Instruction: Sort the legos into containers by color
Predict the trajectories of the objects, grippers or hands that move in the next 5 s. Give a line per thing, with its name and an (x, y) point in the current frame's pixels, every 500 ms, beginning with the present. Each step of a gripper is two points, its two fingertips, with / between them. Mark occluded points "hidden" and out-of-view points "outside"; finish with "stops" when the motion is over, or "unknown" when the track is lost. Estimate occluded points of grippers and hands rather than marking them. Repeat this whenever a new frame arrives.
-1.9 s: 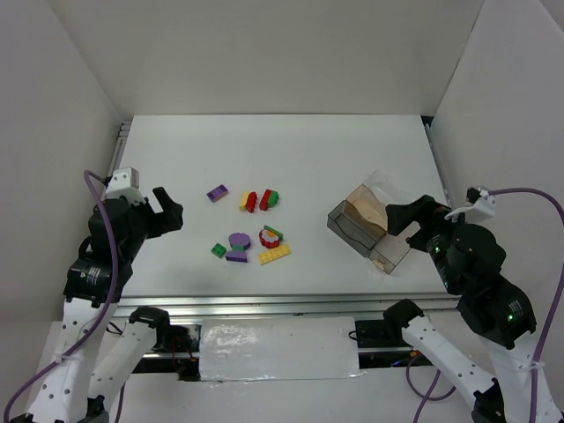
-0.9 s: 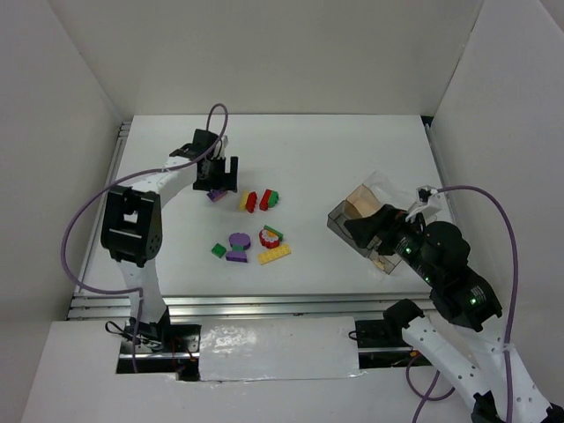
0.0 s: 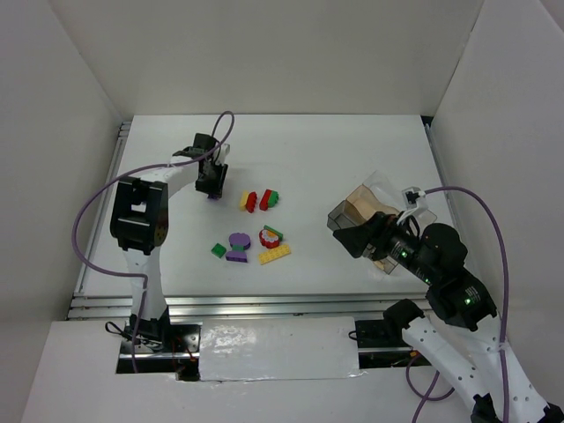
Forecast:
purple rectangular brick: (215, 193) (268, 183) (290, 221) (293, 221) (324, 202) (387, 189) (389, 199) (396, 206) stops
robot's left gripper: (211, 193)/(221, 195) (270, 185)/(278, 196) (287, 217)/(293, 229) (290, 220)/(296, 232) (255, 195)/(283, 212) (196, 217)/(230, 223) (188, 225)/(223, 230) (161, 230)/(198, 225) stops
robot's right gripper: (334, 228)/(354, 227) (331, 210)/(348, 216) (305, 211)/(317, 215) (291, 218)/(295, 218) (337, 190)/(343, 194) (393, 183)/(399, 189) (384, 170)/(406, 189) (267, 206)/(297, 208) (236, 241)/(265, 242) (228, 242)/(251, 242) (235, 246)/(246, 246)

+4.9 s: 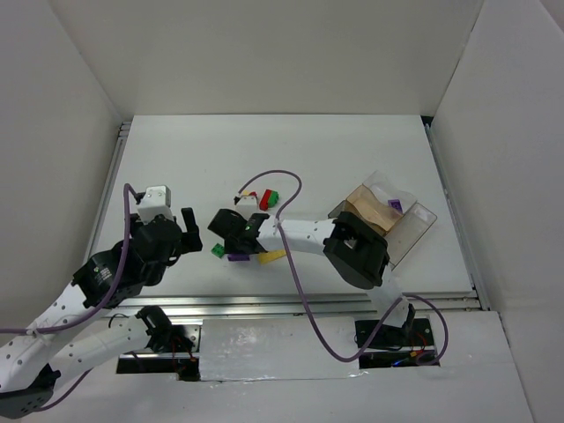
purple round lego piece: hidden hidden hidden (254, 246) (259, 252) (258, 240) (250, 228) (246, 228) (261, 228) (275, 233) (276, 239)
small green brick: hidden hidden hidden hidden (268, 258) (274, 255) (280, 254) hidden hidden hidden hidden
robot's left gripper: (162, 230)/(198, 226) (163, 231)/(198, 227) (167, 230)/(201, 226) (213, 233)/(242, 231) (252, 242)/(270, 241) (258, 242)/(267, 242) (241, 219)/(251, 220) (239, 222)/(250, 224) (250, 218)/(261, 220) (276, 229)/(282, 236) (279, 234)/(281, 242)
robot's right gripper: (233, 246)/(248, 246) (242, 246)/(253, 246) (247, 242)/(259, 240) (256, 255)/(265, 247) (261, 260)/(268, 250) (265, 258)/(272, 247) (304, 222)/(315, 219) (362, 200)/(372, 206) (358, 195)/(380, 209) (296, 230)/(299, 216) (283, 248)/(281, 238)

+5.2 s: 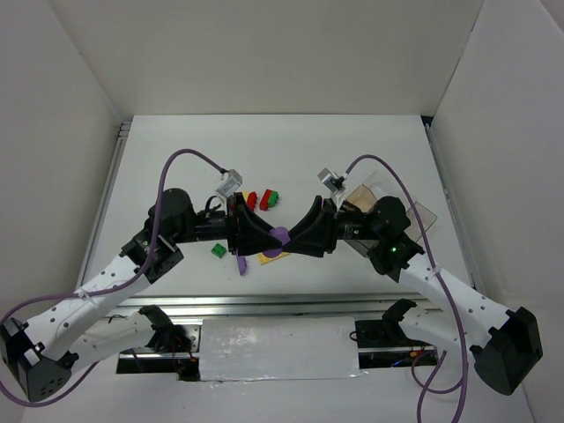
purple round lego piece: (277, 241) (279, 225) (336, 198) (383, 183) hidden hidden hidden hidden (380, 190) stops
purple curved brick: (241, 263) (241, 263) (241, 263) (241, 263) (241, 263) (241, 262) (242, 259) (243, 255) (248, 239) (241, 233) (241, 233)
robot's left gripper: (279, 234)/(281, 243) (273, 224)/(283, 241) (222, 195)/(249, 195) (209, 236)/(239, 232) (210, 239)/(240, 236) (215, 246)/(244, 242) (221, 259)/(245, 255) (234, 259)/(243, 257) (245, 231)/(253, 229) (238, 221)/(245, 216) (240, 224)/(247, 219)
robot's right gripper: (283, 245)/(281, 238) (281, 239)/(281, 232) (336, 183)/(344, 187) (389, 176)/(397, 184) (381, 173)/(400, 194) (320, 184)/(348, 194) (330, 198)/(358, 207) (325, 208)/(352, 215) (290, 239)/(306, 240) (240, 242)/(262, 233) (242, 229)/(248, 227)

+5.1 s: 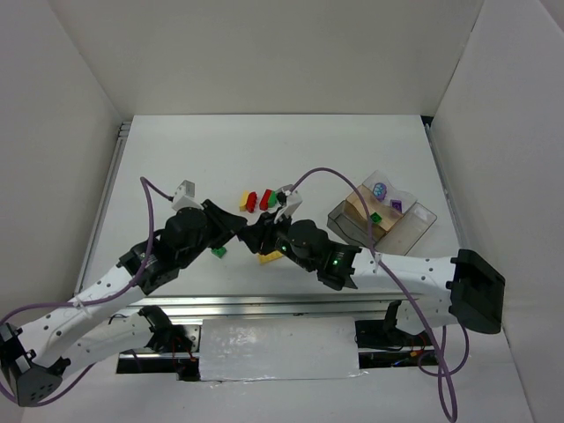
purple curved brick: (241, 234) (272, 207) hidden (389, 197) hidden hidden (386, 197) hidden hidden hidden hidden
robot's left gripper: (239, 224)/(245, 219) (212, 213)/(234, 196) (198, 222)/(229, 212) (202, 224)/(233, 216) (204, 239)/(234, 233) (208, 247)/(234, 243) (213, 247)/(229, 244) (247, 217)/(263, 216) (346, 192)/(359, 198) (354, 191)/(369, 197) (318, 182)/(344, 188)
robot's right gripper: (239, 229)/(248, 225) (274, 207)/(282, 207) (384, 189)/(392, 197) (391, 186)/(408, 204) (320, 188)/(347, 195) (283, 218)/(309, 215) (294, 210)/(322, 206) (328, 198)/(358, 202) (354, 200)/(384, 208) (357, 204)/(387, 212) (350, 206)/(380, 211)

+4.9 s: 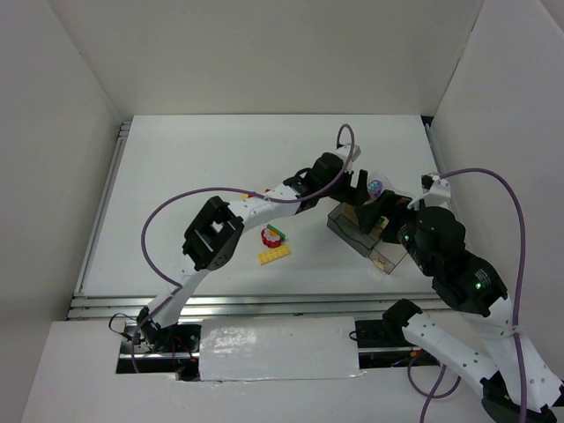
green rounded brick: hidden (273, 198) (273, 198) (273, 198) (285, 205) (300, 214) hidden (311, 235) (311, 247) (308, 247) (306, 245)
red long brick: (265, 200) (265, 200) (265, 200) (265, 200) hidden (293, 210) (293, 212) (301, 226) (301, 246) (298, 246) (274, 222)
robot's left gripper: (344, 186)/(367, 195) (252, 162)/(279, 164) (259, 188)/(282, 195) (265, 196)/(279, 200) (273, 204)/(285, 210) (293, 207)/(301, 220) (295, 211)/(303, 224) (278, 206)/(297, 225) (296, 243)/(298, 262) (300, 249)/(300, 256) (274, 223)/(275, 232)
robot's right gripper: (356, 205)/(386, 212) (326, 211)/(356, 214) (319, 214)/(347, 216) (317, 215)/(345, 217) (323, 206)/(350, 213) (304, 201)/(325, 208) (294, 212)/(300, 214) (310, 216)/(314, 211) (306, 246)/(305, 236) (301, 244)/(300, 236) (303, 253)/(301, 243)

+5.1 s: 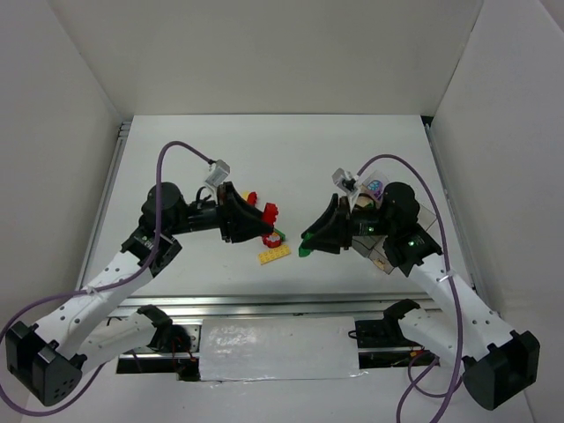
green rounded brick: (306, 245) (359, 193) (366, 209) (366, 206) (366, 206) (366, 206) (366, 206) hidden hidden hidden hidden
red long brick: (269, 217) (254, 211) (267, 214) (328, 213) (349, 217) (348, 224) (344, 223) (344, 223) (344, 223) (344, 223) hidden
red flower piece with green plate: (272, 236) (272, 236) (272, 236) (272, 236) (272, 236) (272, 236) (272, 236) (272, 236) (272, 236) (274, 236) (281, 211)
robot's left gripper: (270, 219)/(273, 227) (251, 214)/(259, 218) (258, 219)/(266, 223) (321, 219)/(329, 223) (349, 214)/(358, 219) (341, 209)/(358, 218) (247, 196)/(276, 193) (250, 235)/(275, 219) (260, 241)/(281, 222) (264, 240)/(278, 228) (270, 213)/(286, 201)
robot's right gripper: (302, 242)/(302, 234) (367, 188)/(377, 195) (367, 185)/(388, 200) (391, 161)/(414, 181) (392, 171)/(415, 189) (389, 172)/(413, 190) (340, 187)/(368, 197) (315, 204)/(343, 207) (318, 206)/(347, 208) (319, 208)/(347, 210) (309, 222)/(331, 222)

